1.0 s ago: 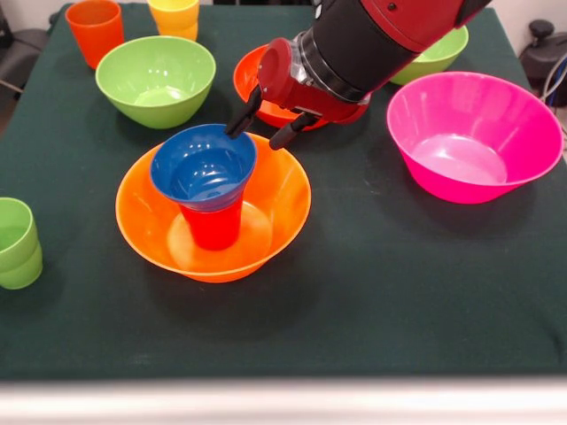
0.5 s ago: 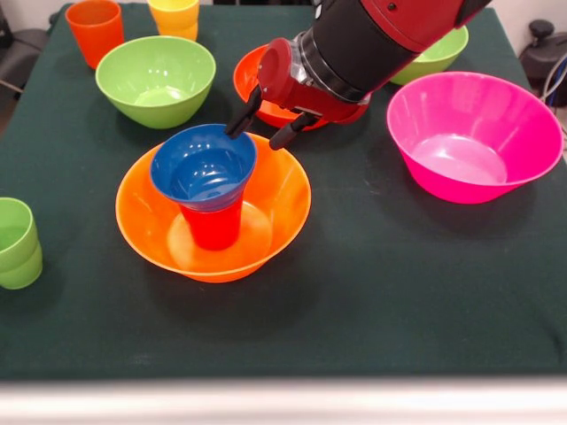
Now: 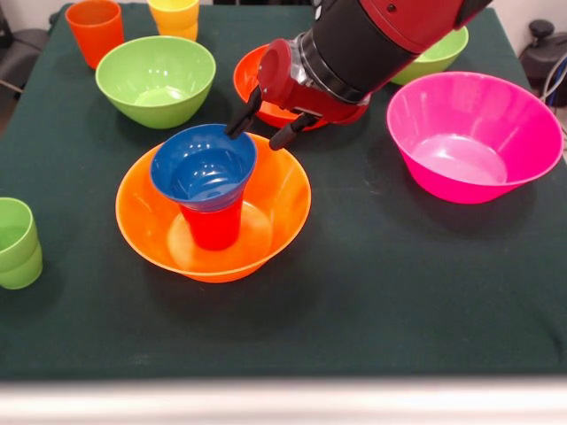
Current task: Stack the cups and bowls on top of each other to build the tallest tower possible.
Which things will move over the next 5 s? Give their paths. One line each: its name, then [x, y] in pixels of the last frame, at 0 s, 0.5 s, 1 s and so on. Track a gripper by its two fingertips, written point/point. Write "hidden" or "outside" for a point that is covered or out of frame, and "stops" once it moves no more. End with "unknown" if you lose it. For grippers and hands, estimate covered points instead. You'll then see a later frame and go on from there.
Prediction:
blue bowl: [204, 167] [204, 167] [204, 167] [207, 165] [215, 159] [213, 158] [213, 158] [202, 165] [198, 167] [205, 164] [209, 163]
gripper: [271, 149]/[239, 141] [271, 152]/[239, 145] [271, 154]/[239, 146] [272, 159]/[241, 151] [258, 163]/[258, 163] [255, 162]/[255, 162] [256, 163]/[255, 162] [270, 167]/[240, 159] [270, 167]/[241, 159] [255, 163]/[255, 163] [255, 164]/[255, 164]

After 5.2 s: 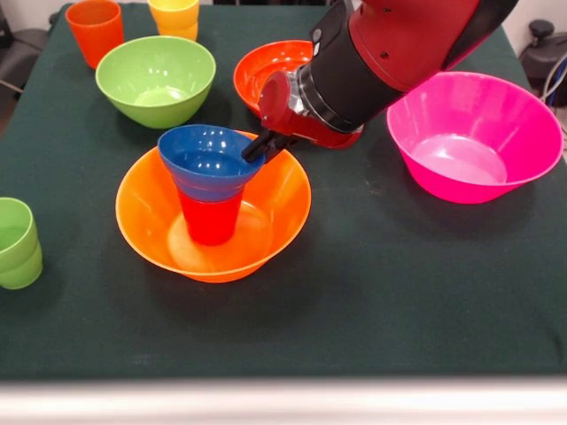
blue bowl: [211, 162] [207, 164] [205, 166] [205, 166] [205, 166] [205, 166] [205, 166] [205, 166] [203, 165] [202, 165] [198, 166]
gripper: [255, 165]/[255, 165] [265, 168]/[241, 161] [266, 168]/[236, 160] [266, 168]/[236, 160] [265, 168]/[235, 160] [265, 168]/[235, 160] [261, 168]/[230, 160] [257, 167]/[233, 161] [245, 164]/[245, 164] stops

